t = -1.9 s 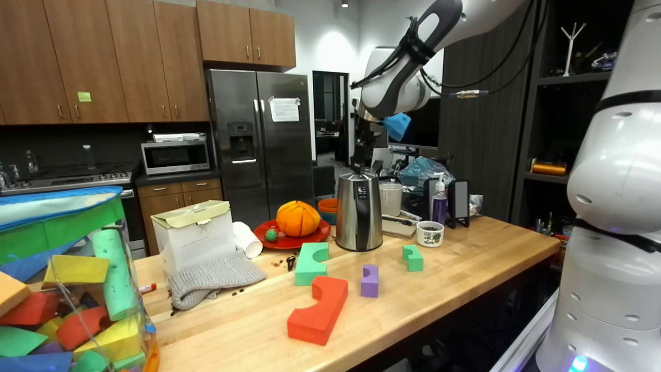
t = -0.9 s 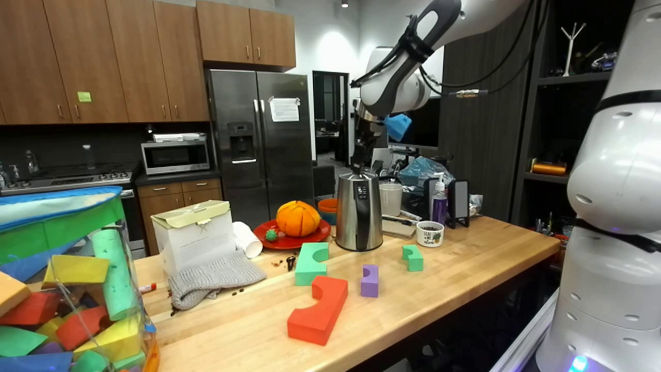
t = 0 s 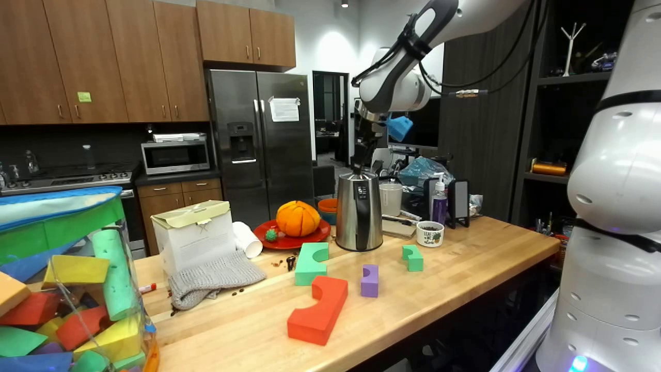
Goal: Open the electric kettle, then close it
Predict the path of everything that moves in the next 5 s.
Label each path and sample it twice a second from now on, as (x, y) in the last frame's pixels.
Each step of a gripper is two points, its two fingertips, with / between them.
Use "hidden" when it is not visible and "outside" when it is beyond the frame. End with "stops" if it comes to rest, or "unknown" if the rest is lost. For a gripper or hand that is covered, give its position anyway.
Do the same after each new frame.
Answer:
gripper: (366, 163)/(357, 174) (365, 164)/(357, 174) (363, 166)/(356, 174) (363, 168)/(356, 175) (362, 167)/(356, 174) (360, 167)/(356, 176) (361, 167)/(357, 178) (359, 157)/(354, 171) (356, 147)/(350, 164) (358, 143)/(350, 163) (372, 151)/(362, 170)

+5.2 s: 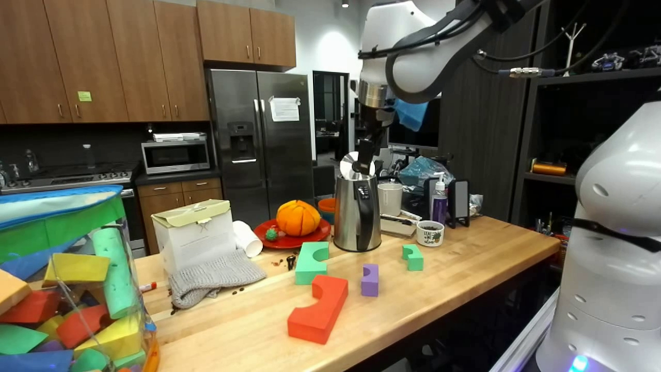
gripper: (374, 157)/(365, 174) (377, 170)/(370, 184) (369, 185)/(361, 198) (364, 185)/(356, 199) (360, 176)/(351, 192) (369, 188)/(364, 206) (368, 194)/(366, 212) (366, 195)/(366, 213) (361, 193)/(362, 211) stops

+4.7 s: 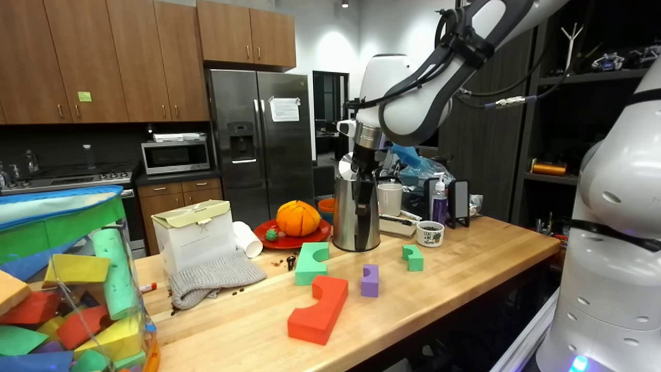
gripper: (358, 195)/(359, 214) (356, 195)/(357, 212) (356, 194)/(359, 210) (355, 193)/(359, 209) (356, 176)/(359, 194) (378, 156)/(368, 169) (396, 153)/(376, 160) (389, 147)/(365, 147) (381, 146)/(356, 145) (379, 146)/(354, 145) (374, 141)/(349, 141)

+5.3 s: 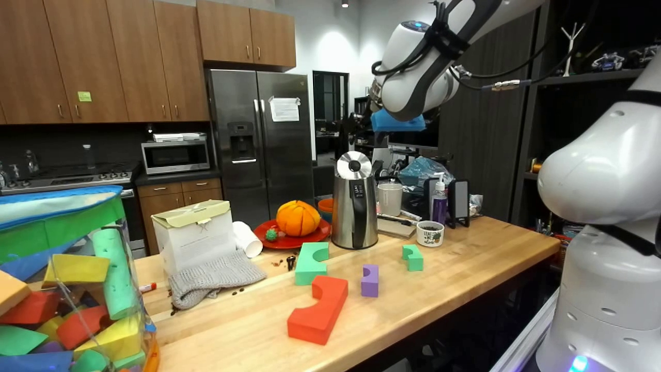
gripper: (377, 142)/(351, 143) (381, 147)/(355, 148) (381, 152)/(356, 154) (380, 153)/(355, 154) (377, 158)/(352, 159) (375, 161)/(351, 164) (373, 164)/(350, 169) (372, 165)/(349, 170) (372, 159)/(349, 164) (375, 146)/(352, 150) (400, 160)/(384, 167)

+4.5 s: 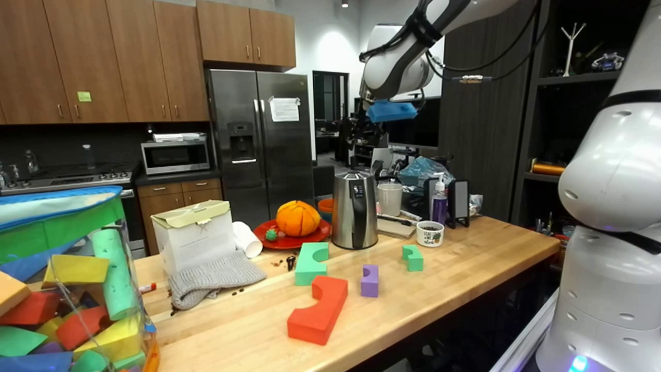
gripper: (374, 146)/(351, 149) (398, 159)/(382, 165) (418, 185)/(410, 193) (420, 200)/(416, 210) (420, 200)/(416, 211) (420, 200)/(416, 211) (409, 193)/(408, 206) (396, 182)/(397, 196) (393, 176)/(395, 190) stops

